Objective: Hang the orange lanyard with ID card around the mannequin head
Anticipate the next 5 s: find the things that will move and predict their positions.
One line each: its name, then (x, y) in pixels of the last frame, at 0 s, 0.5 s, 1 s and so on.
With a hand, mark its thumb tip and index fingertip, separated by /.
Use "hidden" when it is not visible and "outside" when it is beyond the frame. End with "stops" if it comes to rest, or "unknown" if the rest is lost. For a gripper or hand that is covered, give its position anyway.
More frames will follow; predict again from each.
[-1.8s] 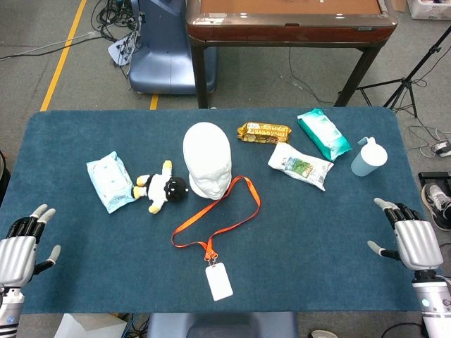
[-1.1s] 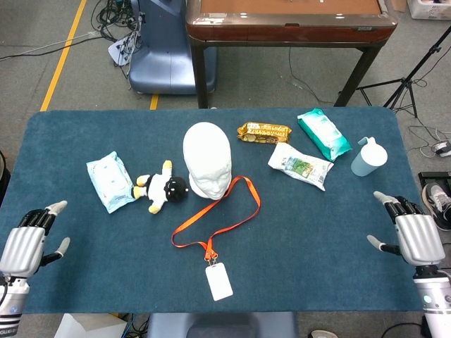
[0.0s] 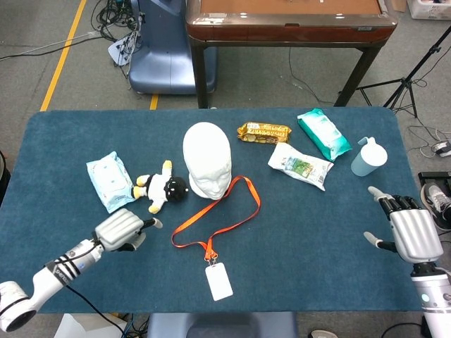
orange lanyard with ID card: (217, 239) (217, 239) (217, 239) (217, 239) (204, 243) (199, 245) stops
left robot hand: (144, 234)/(161, 226) (171, 238)/(187, 232) (174, 242)/(189, 234) (163, 240)/(176, 234) (138, 240)/(152, 231) (131, 242)/(146, 231) (135, 243)/(151, 230) stops
right robot hand: (364, 233)/(369, 188) (369, 234)/(374, 189) (377, 235)/(385, 189) (378, 236)/(386, 190) (367, 237)/(370, 193) (335, 236)/(327, 201) (291, 235)/(274, 216) (264, 235)/(247, 224) (256, 234)/(242, 225) stops

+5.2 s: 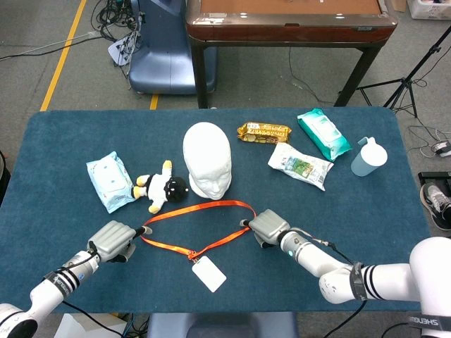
left robot hand: (135, 245)/(151, 232) (137, 244)/(154, 232) (138, 244)/(155, 231) (137, 241)/(154, 226) (154, 246)/(165, 223) (171, 242)/(177, 220) (175, 231)/(180, 214) (166, 225)/(172, 210) (167, 227)/(170, 215) (174, 226)/(172, 217) (170, 225)/(170, 219)
right robot hand: (255, 234)/(241, 223) (265, 249)/(250, 239) (273, 250)/(257, 237) (273, 236)/(257, 215) (295, 241)/(283, 214) (313, 239)/(304, 211) (312, 242)/(303, 213) (313, 243)/(304, 215) (311, 244)/(302, 216) (313, 244)/(305, 217) (315, 244)/(306, 216)

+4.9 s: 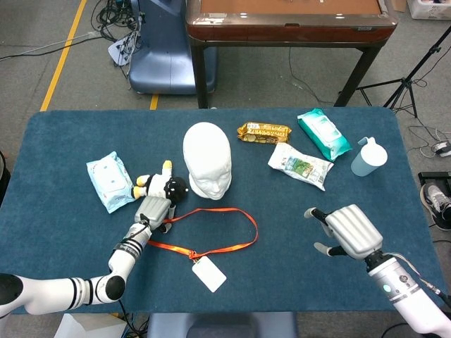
left robot hand: (171, 225)/(171, 219) (170, 225)/(170, 221) (171, 227)/(172, 224) (171, 230)/(172, 227) (173, 232)/(173, 230) (175, 234)/(175, 231) (175, 235)/(176, 232) (175, 236)/(176, 233) (174, 236)/(175, 234) (173, 237)/(174, 234) (177, 234)/(178, 232)
right robot hand: (315, 244)/(306, 216) (316, 245)/(307, 217) (316, 242)/(308, 214) (303, 232)/(299, 212) (282, 225)/(280, 211) (264, 225)/(266, 213) (254, 223)/(255, 212) (248, 221)/(249, 211) (245, 218)/(246, 212) stops

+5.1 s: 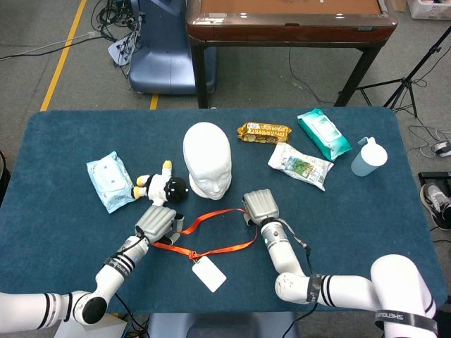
orange lanyard with ID card: (204, 250) (207, 244) (218, 227) (222, 206) (223, 192) (223, 187) (221, 179) (220, 175) (220, 176) (225, 185) (225, 185)
left robot hand: (178, 234)/(179, 231) (181, 218)/(182, 215) (176, 192)/(176, 188) (170, 165)/(170, 161) (169, 149)/(169, 145) (173, 138)/(173, 134) (173, 127)/(172, 124) (173, 121)/(173, 118) (173, 124)/(175, 108) (188, 115)/(172, 94) (168, 118)/(154, 95)
right robot hand: (245, 214)/(246, 211) (252, 209)/(255, 206) (266, 186)/(269, 183) (273, 164)/(276, 161) (273, 148)/(277, 145) (266, 140)/(269, 137) (264, 135)/(267, 132) (259, 132)/(264, 129) (261, 132)/(266, 125) (256, 143)/(262, 100) (265, 147)/(268, 101)

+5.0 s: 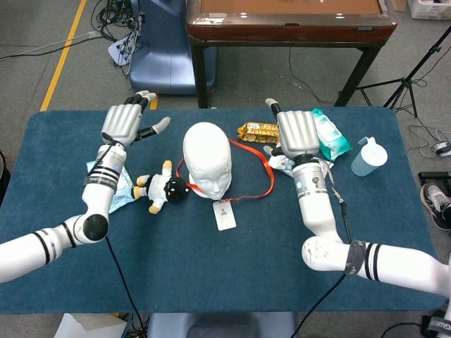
left robot hand: (168, 118)/(154, 95) (123, 132)/(111, 110) (92, 163)/(79, 136) (78, 203)/(64, 167) (75, 222)/(63, 185) (73, 233)/(61, 196) (70, 235)/(57, 197) (69, 237)/(57, 198) stops
right robot hand: (265, 147)/(268, 101) (289, 164)/(292, 115) (316, 188)/(314, 140) (320, 219)/(311, 175) (296, 239)/(281, 205) (274, 231)/(259, 211) (255, 224)/(242, 210) (244, 218)/(233, 204) (241, 221)/(231, 208) (241, 233)/(230, 220) (239, 217)/(229, 203)

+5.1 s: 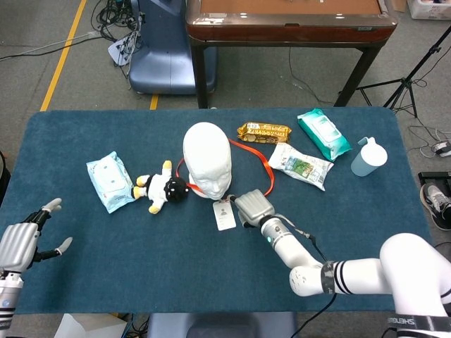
orange lanyard with ID card: (225, 185) (225, 186) (224, 195) stops
right robot hand: (239, 213)/(229, 198) (233, 215)/(223, 201) (236, 229)/(226, 217) (251, 232)/(238, 219) (253, 246)/(239, 233) (248, 252)/(234, 240) (249, 252)/(235, 240) (251, 254)/(237, 241) (244, 256)/(230, 244) (281, 234)/(266, 216) (335, 236)/(331, 196)

